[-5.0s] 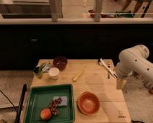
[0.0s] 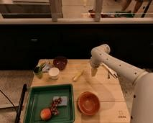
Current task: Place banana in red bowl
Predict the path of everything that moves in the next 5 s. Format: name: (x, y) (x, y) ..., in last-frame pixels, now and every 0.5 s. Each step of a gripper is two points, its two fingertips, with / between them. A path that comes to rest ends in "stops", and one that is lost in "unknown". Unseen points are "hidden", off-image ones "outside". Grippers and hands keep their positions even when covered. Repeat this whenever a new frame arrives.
robot's right gripper: (93, 77)/(89, 64) (91, 78)/(88, 65) (90, 79)/(86, 67) (90, 81)/(86, 69) (89, 81)/(83, 69) (88, 82)/(80, 71) (86, 83)/(78, 73) (83, 80)/(80, 76) (82, 78)/(82, 77) (83, 76)/(83, 76) (84, 74)/(84, 73)

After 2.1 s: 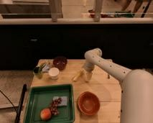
peeled yellow banana: (78, 76) (78, 76) (79, 77) (79, 78) (80, 77) (80, 77) (80, 77) (82, 79) (83, 82) (84, 84) (85, 87)
robot's right gripper: (89, 81)/(82, 70) (87, 82)/(80, 71) (85, 82)/(78, 74) (82, 79)/(80, 77) (83, 78)/(82, 77) (83, 76)/(83, 75) (86, 74)/(85, 74) (88, 75)/(87, 74) (91, 77)/(90, 76) (93, 79)/(92, 79) (96, 84)/(95, 83)

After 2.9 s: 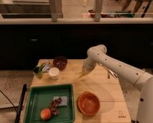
peeled yellow banana: (80, 76) (81, 79) (83, 81) (84, 84) (85, 86) (86, 89) (88, 92) (89, 94) (90, 97) (91, 99) (93, 102)
robot's right gripper: (84, 74)/(84, 73) (87, 75)/(86, 74) (90, 76)/(89, 75) (92, 78)/(92, 78) (95, 83)/(94, 82) (96, 86)/(95, 86) (96, 90)/(95, 89) (95, 93)/(94, 92) (95, 97)/(94, 97) (95, 100)/(94, 99) (95, 100)/(94, 99)

